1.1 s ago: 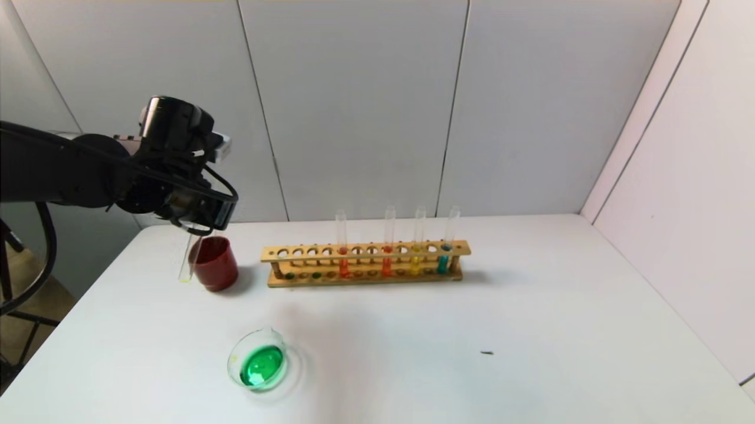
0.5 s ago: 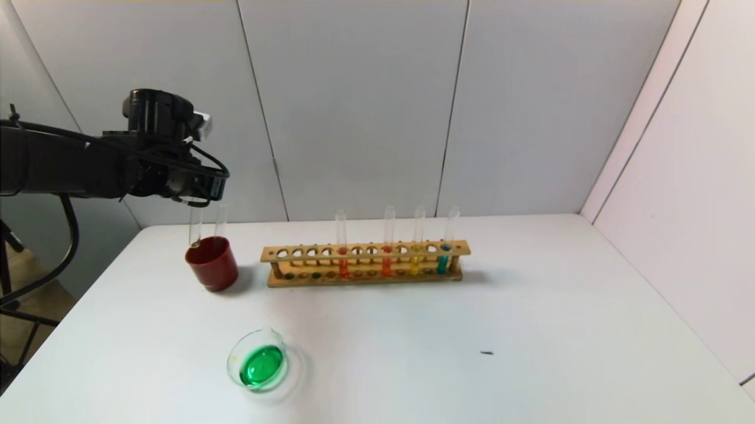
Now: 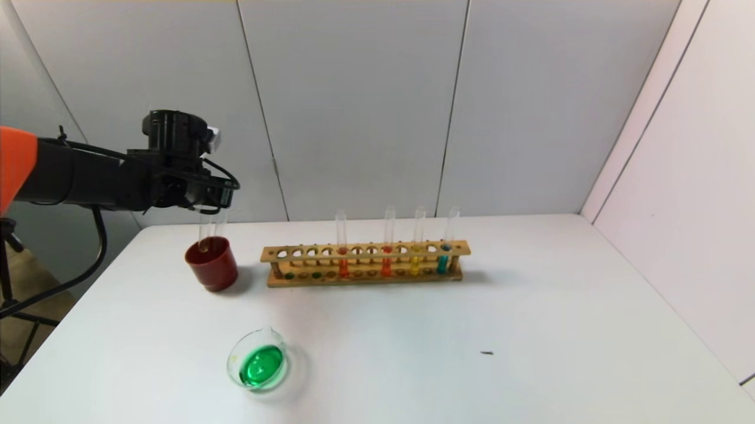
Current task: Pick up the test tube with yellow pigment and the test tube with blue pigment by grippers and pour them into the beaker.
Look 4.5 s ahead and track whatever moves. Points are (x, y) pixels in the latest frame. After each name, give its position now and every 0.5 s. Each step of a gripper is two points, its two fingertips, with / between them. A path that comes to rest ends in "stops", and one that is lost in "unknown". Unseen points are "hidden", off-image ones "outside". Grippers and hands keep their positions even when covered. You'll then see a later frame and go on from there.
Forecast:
clear test tube with yellow residue: (205, 213) (210, 228) (221, 246) stops
robot's left gripper: (210, 189)/(219, 191) (207, 198)/(222, 200) (188, 203)/(235, 210) (158, 191)/(216, 199) (80, 188)/(156, 194) outside/(62, 258) outside outside outside outside

